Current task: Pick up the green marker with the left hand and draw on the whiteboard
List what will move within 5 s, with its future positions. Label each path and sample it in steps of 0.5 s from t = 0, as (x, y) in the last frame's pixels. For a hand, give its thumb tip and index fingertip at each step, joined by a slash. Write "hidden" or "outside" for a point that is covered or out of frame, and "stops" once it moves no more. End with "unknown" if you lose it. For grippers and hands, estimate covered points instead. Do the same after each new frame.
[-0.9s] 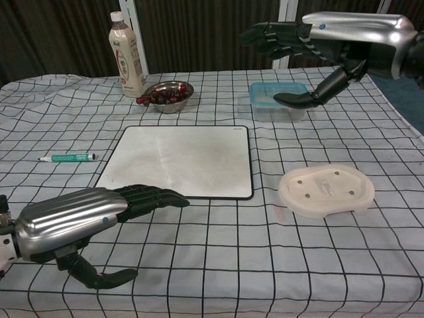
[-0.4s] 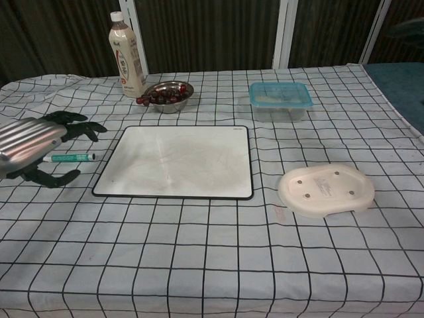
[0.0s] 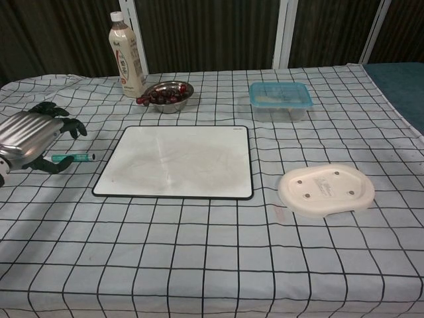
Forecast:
green marker: (68, 158) (68, 158) (68, 158) (67, 157) (69, 155) (103, 136) (148, 115) (180, 137) (182, 146) (172, 150) (167, 147)
left robot hand: (73, 158)/(85, 135) (74, 159)/(80, 147) (74, 163)/(79, 153) (73, 163)/(78, 154) (76, 160)/(78, 151) (106, 140)/(106, 132) (150, 117)/(147, 112) (184, 140)/(180, 133) (189, 148)/(187, 138) (180, 153)/(179, 142) (174, 150)/(173, 139)

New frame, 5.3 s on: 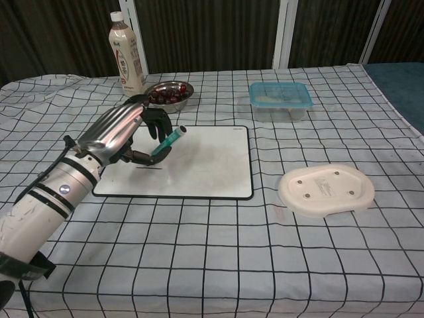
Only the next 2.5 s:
green marker: (164, 145) (189, 155) (184, 157) (170, 157) (156, 150) (127, 126)
left robot hand: (170, 148)/(170, 137) (197, 158)/(196, 147) (192, 159)/(191, 149) (178, 159)/(178, 148) (163, 151)/(162, 141) (134, 129)/(133, 117)

